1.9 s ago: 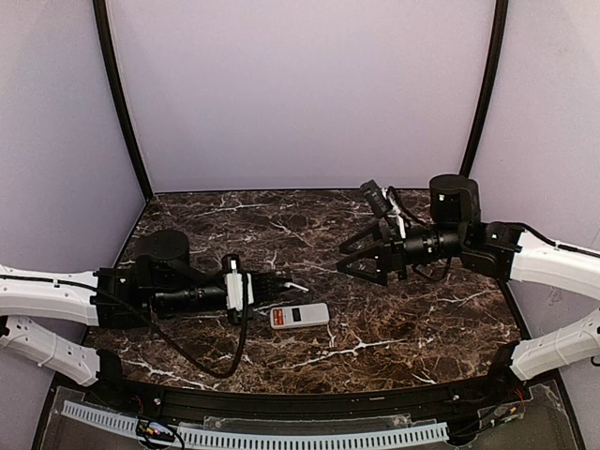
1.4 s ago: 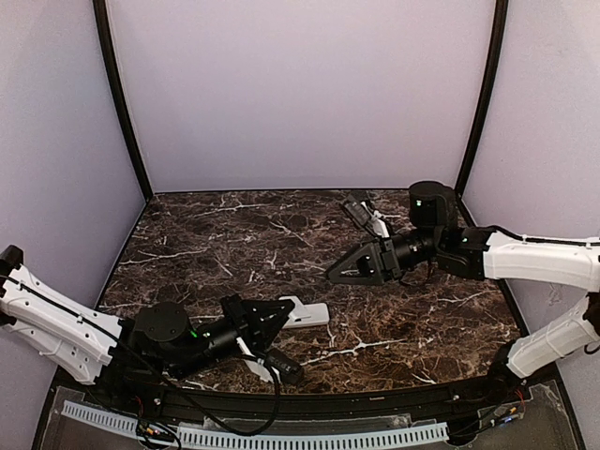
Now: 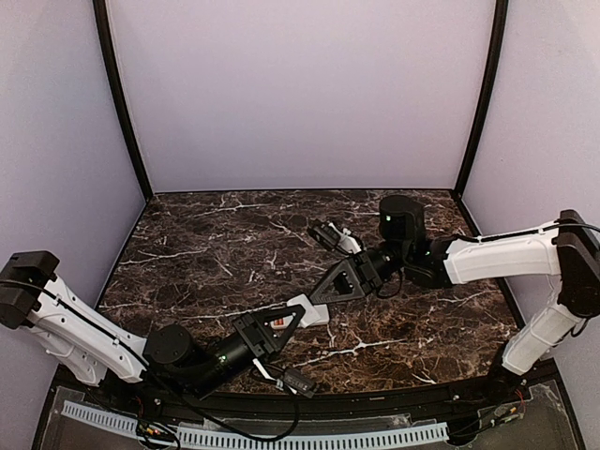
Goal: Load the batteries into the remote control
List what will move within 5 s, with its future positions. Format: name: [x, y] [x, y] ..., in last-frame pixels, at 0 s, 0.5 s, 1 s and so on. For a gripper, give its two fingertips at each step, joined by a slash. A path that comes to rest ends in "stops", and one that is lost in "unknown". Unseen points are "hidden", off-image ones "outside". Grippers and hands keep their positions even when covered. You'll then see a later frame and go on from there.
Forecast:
white battery cover: [301, 307] [301, 307] [303, 306] [315, 272] [314, 270] [306, 285] [301, 293] [298, 297] [294, 297] [283, 300] [277, 303]
robot's left gripper: [304, 310]/[303, 311] [305, 309]/[304, 310] [303, 304]/[300, 319] [262, 254]/[282, 295] [234, 228]/[259, 276] [258, 266]/[270, 307] [283, 269]/[287, 308] [295, 283]/[296, 317] [295, 285]/[297, 309] [286, 282]/[288, 305] [273, 306]/[274, 326]
robot's right gripper: [312, 301]/[308, 302] [309, 306]/[307, 307] [309, 306]/[309, 306] [325, 255]/[325, 255] [319, 264]/[319, 265] [310, 280]/[310, 281] [305, 291]/[305, 291] [302, 293]/[302, 294] [301, 292]/[301, 292] [312, 283]/[313, 289] [322, 289]/[328, 291]

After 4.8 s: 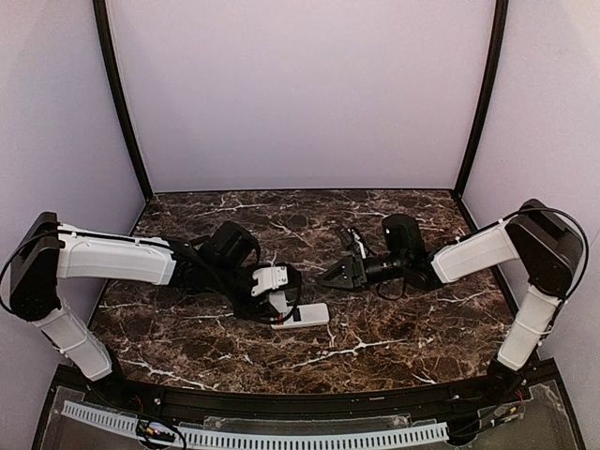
white battery cover: [277, 302] [277, 305] [277, 308] [277, 310] [277, 311] [277, 312] [275, 311] [272, 314] [272, 315] [272, 316] [267, 318]
robot's left gripper: [276, 295]/[278, 315] [273, 309]/[274, 328] [271, 307]/[273, 325] [275, 307]/[277, 325] [274, 309]/[276, 327] [274, 310]/[276, 328] [270, 306]/[272, 325] [265, 310]/[267, 328] [265, 312]/[267, 330] stops
robot's right gripper: [318, 281]/[322, 284] [323, 292]/[330, 294] [324, 294]/[330, 295] [327, 305]/[334, 306] [327, 308]/[333, 309] [323, 307]/[329, 308] [316, 301]/[321, 302] stops

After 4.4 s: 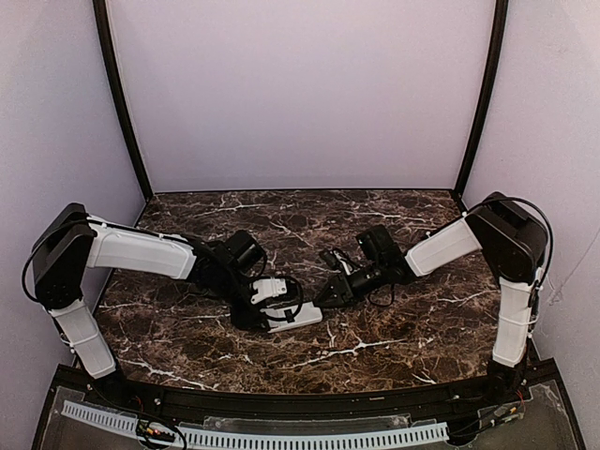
white battery cover: [273, 316] [267, 318] [263, 319] [260, 320] [259, 320] [260, 319] [263, 318] [267, 317] stops
robot's left gripper: [266, 312]/[269, 331] [267, 312]/[270, 332] [267, 311]/[270, 332] [260, 299]/[264, 331] [256, 307]/[259, 335] [257, 313]/[260, 335] [260, 312]/[262, 329] [267, 306]/[270, 324] stops

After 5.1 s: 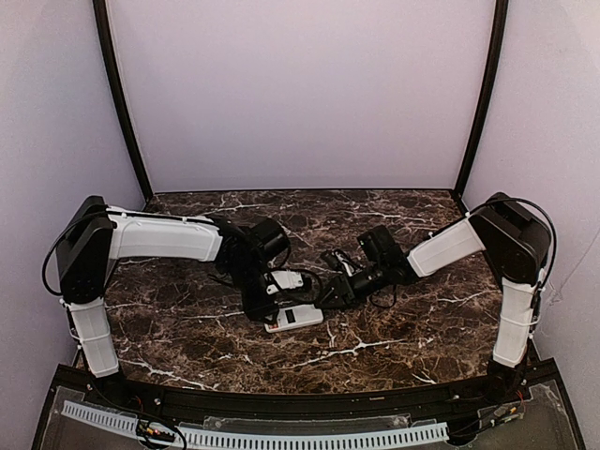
white battery cover: [271, 316] [261, 321] [254, 323] [254, 323] [254, 323] [254, 322] [254, 321] [262, 317] [272, 315] stops
robot's left gripper: [270, 306]/[274, 324] [264, 310]/[268, 329] [257, 304]/[260, 335] [248, 308]/[247, 337] [249, 311]/[247, 338] [251, 313]/[248, 337] [255, 315]/[252, 333] [261, 304]/[263, 323] [264, 311]/[269, 328] stops

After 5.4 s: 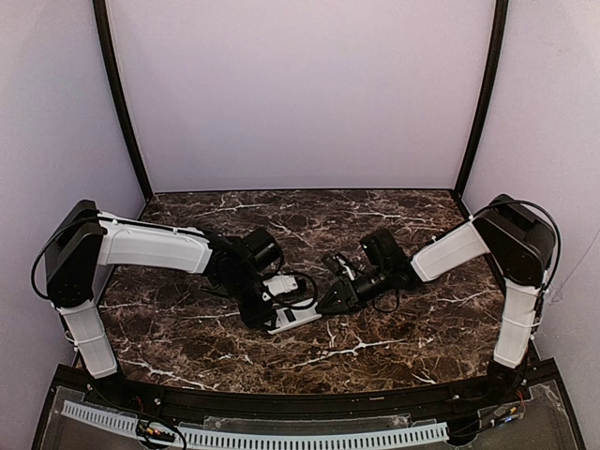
robot's right gripper: [317, 310]/[322, 312] [317, 310]/[322, 312] [316, 311]/[322, 312] [316, 312]/[321, 313] [319, 284]/[325, 285] [309, 289]/[316, 291] [308, 297]/[314, 298] [309, 302]/[315, 302] stops

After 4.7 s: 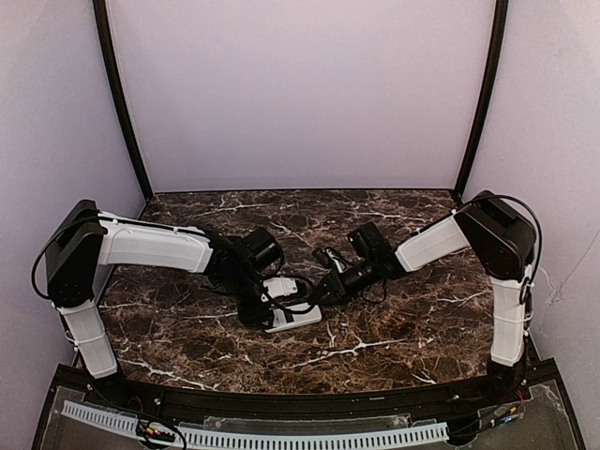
robot's left gripper: [267, 311]/[270, 328] [267, 310]/[271, 328] [268, 310]/[271, 330] [267, 309]/[271, 332] [268, 303]/[273, 328] [262, 277]/[274, 300] [237, 287]/[255, 296] [239, 284]/[256, 287] [242, 296]/[258, 298] stops
robot's right gripper: [309, 302]/[314, 303] [309, 302]/[314, 303] [308, 303]/[314, 304] [308, 303]/[314, 304] [308, 304]/[313, 304] [308, 305]/[313, 305] [312, 311]/[317, 312] [315, 325]/[321, 325] [319, 317]/[327, 312] [298, 307]/[305, 286] [292, 336]/[294, 312]

